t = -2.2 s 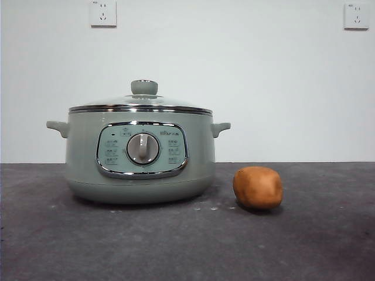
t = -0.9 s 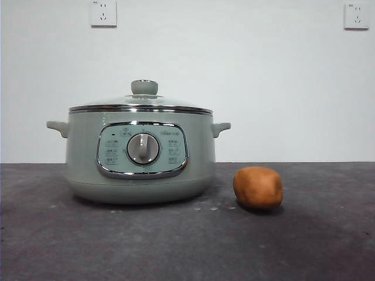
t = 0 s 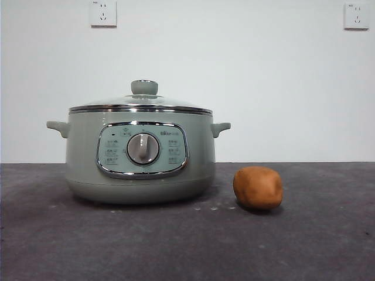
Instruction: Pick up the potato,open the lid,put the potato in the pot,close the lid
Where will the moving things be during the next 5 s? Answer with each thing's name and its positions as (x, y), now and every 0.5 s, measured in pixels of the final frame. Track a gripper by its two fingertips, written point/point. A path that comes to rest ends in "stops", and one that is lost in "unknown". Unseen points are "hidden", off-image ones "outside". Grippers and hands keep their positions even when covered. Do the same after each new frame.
brown potato: (258, 188) (258, 188) (258, 188) (258, 188) (258, 188) (258, 188) (258, 188) (263, 167) (294, 80) (326, 36) (332, 34)
left gripper: outside outside outside outside outside outside outside outside outside (99, 55)/(134, 36) (127, 88)/(159, 82)
right gripper: outside outside outside outside outside (254, 137)/(304, 153) (237, 185)/(286, 192) (246, 164)/(281, 167) (276, 74)/(315, 81) (307, 28)/(353, 39) (313, 26)/(360, 38)

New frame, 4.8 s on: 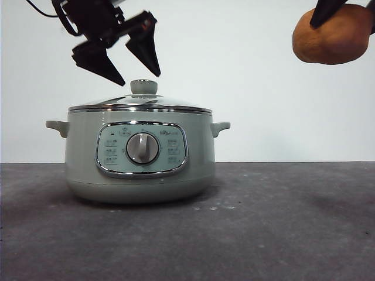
brown potato: (332, 34) (332, 33) (330, 32) (321, 25) (267, 38) (183, 51) (142, 115) hidden hidden hidden hidden
glass lid with green knob: (141, 100) (141, 100) (137, 95) (115, 50) (71, 5) (50, 1) hidden hidden hidden hidden hidden
left gripper: (124, 84)/(159, 76) (131, 92)/(159, 89) (130, 87)/(155, 85) (104, 36)/(134, 33) outside outside outside outside outside outside outside
right gripper: (313, 26)/(360, 38) (312, 26)/(360, 38) (311, 25)/(358, 37) (302, 17)/(347, 29) (251, 29)/(286, 45) (170, 43)/(197, 57) (130, 111)/(155, 119) (138, 132)/(161, 137) (134, 135)/(162, 141) (138, 54)/(175, 65) (163, 0)/(199, 4)

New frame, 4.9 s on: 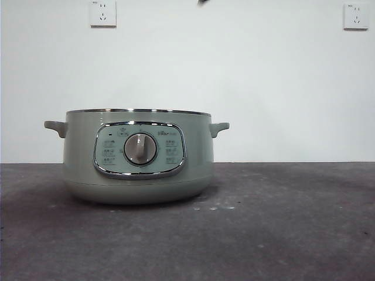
glass lid with green knob: hidden (64, 11) (112, 61) (136, 91) (138, 98) stops
left gripper: outside outside (127, 70)/(151, 67) (130, 81)/(153, 78) (132, 89)/(155, 87) (132, 92)/(156, 89) (133, 94)/(157, 92) (131, 94)/(159, 92) (132, 79)/(157, 75) outside outside

